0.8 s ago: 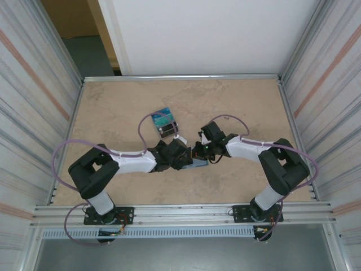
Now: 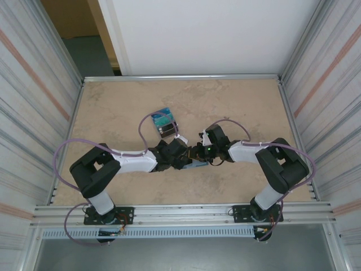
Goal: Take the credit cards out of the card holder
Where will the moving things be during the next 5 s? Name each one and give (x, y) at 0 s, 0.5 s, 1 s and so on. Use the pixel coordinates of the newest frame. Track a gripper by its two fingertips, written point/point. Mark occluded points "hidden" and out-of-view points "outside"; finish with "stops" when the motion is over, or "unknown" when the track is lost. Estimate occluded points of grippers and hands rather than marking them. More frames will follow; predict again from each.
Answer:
black credit card: (190, 154) (191, 154) (197, 154) (191, 152) (185, 151) (182, 150) (178, 144) (178, 138) (177, 139) (181, 146) (184, 152)
robot's left gripper: (168, 145)/(184, 156) (168, 145)/(184, 156) (167, 144)/(183, 154) (164, 129)/(178, 139) (175, 134)/(178, 144) (183, 150)/(183, 150) (176, 143)/(176, 143) (175, 136)/(175, 136) (176, 139)/(177, 139) (174, 129)/(177, 136) (179, 139)/(180, 147)
robot's right gripper: (189, 156)/(190, 157) (192, 156)/(192, 156) (198, 155)/(198, 155) (195, 154)/(195, 154) (188, 151)/(188, 151) (186, 152)/(188, 150) (191, 149)/(197, 141) (183, 146)/(187, 139) (181, 139)/(181, 139) (185, 145)/(185, 145) (187, 151)/(187, 151)

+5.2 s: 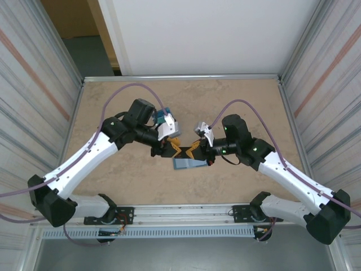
black credit card: (184, 152) (187, 147) (175, 125) (170, 123) (170, 123) (169, 124) (169, 127) stops
robot's left gripper: (180, 144)/(181, 150) (182, 145)/(182, 145) (171, 125)/(171, 125) (166, 121)/(166, 121) (167, 121)/(167, 122) (164, 123)/(164, 123) (163, 122)/(165, 127) (148, 112)/(160, 123) (118, 125)/(138, 131) (109, 128)/(129, 130) (112, 126)/(130, 128)
robot's right gripper: (187, 152)/(187, 152) (189, 150)/(193, 142) (203, 134)/(220, 126) (212, 132)/(232, 128) (213, 132)/(232, 128) (213, 132)/(233, 128) (214, 132)/(234, 128) (233, 130)/(255, 131) (251, 135)/(272, 142) (251, 133)/(272, 139) (250, 128)/(270, 132)

